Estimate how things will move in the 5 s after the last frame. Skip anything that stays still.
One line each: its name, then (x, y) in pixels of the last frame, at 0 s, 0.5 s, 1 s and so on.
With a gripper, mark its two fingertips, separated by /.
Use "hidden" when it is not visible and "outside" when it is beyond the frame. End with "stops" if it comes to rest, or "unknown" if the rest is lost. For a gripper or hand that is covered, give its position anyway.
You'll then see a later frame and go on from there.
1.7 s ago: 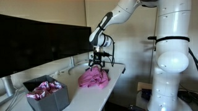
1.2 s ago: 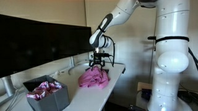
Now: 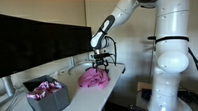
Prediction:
pink cloth: (94, 78) (94, 78) (94, 78) (93, 78) (94, 78) (94, 77) (88, 73) (77, 67) (67, 58) (52, 42) (37, 42)
gripper: (106, 71)/(97, 73) (105, 72)/(96, 74) (101, 78)/(93, 81) (99, 79)/(95, 80) (98, 78)/(96, 78) (96, 74)/(95, 74) (92, 67)/(91, 68) (83, 60)/(81, 60) (65, 49)/(63, 49) (50, 28)/(47, 28) (32, 29)/(29, 28)

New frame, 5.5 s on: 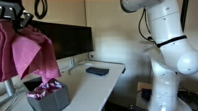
pink cloth: (26, 54) (34, 67) (44, 77) (46, 83) (48, 89) (49, 91) (49, 90) (49, 89) (49, 91) (52, 94) (54, 94)
grey fabric box: (47, 95) (47, 95) (47, 95) (47, 96) (48, 97) (48, 97) (48, 97) (48, 97) (48, 98) (52, 98) (52, 99)
gripper: (19, 39)/(15, 38) (27, 53)/(24, 54) (51, 71)/(49, 72) (61, 99)/(59, 100) (62, 106)/(60, 108) (64, 101)/(57, 106) (58, 84)/(40, 91) (49, 71)/(30, 72) (53, 84)/(36, 86) (61, 101)/(45, 106) (56, 95)/(40, 100)

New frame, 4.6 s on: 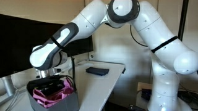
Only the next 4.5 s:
grey fabric box: (53, 98) (52, 99) (52, 99) (52, 99) (52, 99) (53, 99) (51, 99) (46, 100) stops
gripper: (61, 101)/(45, 106) (54, 92)/(36, 96) (51, 83)/(30, 87) (64, 86)/(45, 91) (72, 93)/(55, 100) (74, 98)/(58, 106) (72, 98)/(56, 107) (62, 91)/(44, 97) (64, 72)/(47, 71) (84, 60)/(72, 59)

